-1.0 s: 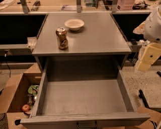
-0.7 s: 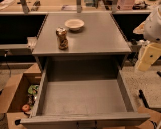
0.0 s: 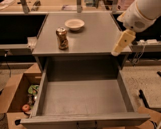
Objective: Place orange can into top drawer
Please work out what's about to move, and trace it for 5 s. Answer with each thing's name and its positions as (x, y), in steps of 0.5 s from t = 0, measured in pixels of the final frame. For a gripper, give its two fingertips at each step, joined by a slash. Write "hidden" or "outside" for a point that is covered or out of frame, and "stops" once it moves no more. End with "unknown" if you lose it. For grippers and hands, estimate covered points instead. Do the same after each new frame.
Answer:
orange can: (62, 38) (62, 38) (62, 38) (62, 38) (62, 38) (62, 38) (62, 38) (62, 38) (62, 38) (60, 35) (60, 35)
robot gripper: (114, 54)/(117, 19) (99, 39)/(104, 9) (92, 33)/(97, 5) (82, 35)/(87, 10) (72, 37)/(77, 15) (68, 40)/(72, 19) (63, 42)/(66, 22) (61, 42)/(64, 24) (58, 40)/(61, 27) (56, 38)/(59, 25) (56, 39)/(59, 24)

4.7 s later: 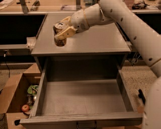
orange can: (60, 34) (60, 36) (60, 43) (59, 56) (59, 64) (58, 70) (55, 79) (52, 88) (52, 91) stops
robot gripper: (55, 38)/(59, 23) (56, 39)/(60, 25) (56, 47)/(58, 33) (54, 60)/(58, 46) (53, 68)/(58, 54) (52, 74)/(57, 60) (48, 83)/(53, 70) (46, 91)/(51, 78) (46, 94)/(51, 82) (46, 95)/(52, 82) (47, 93)/(52, 81)

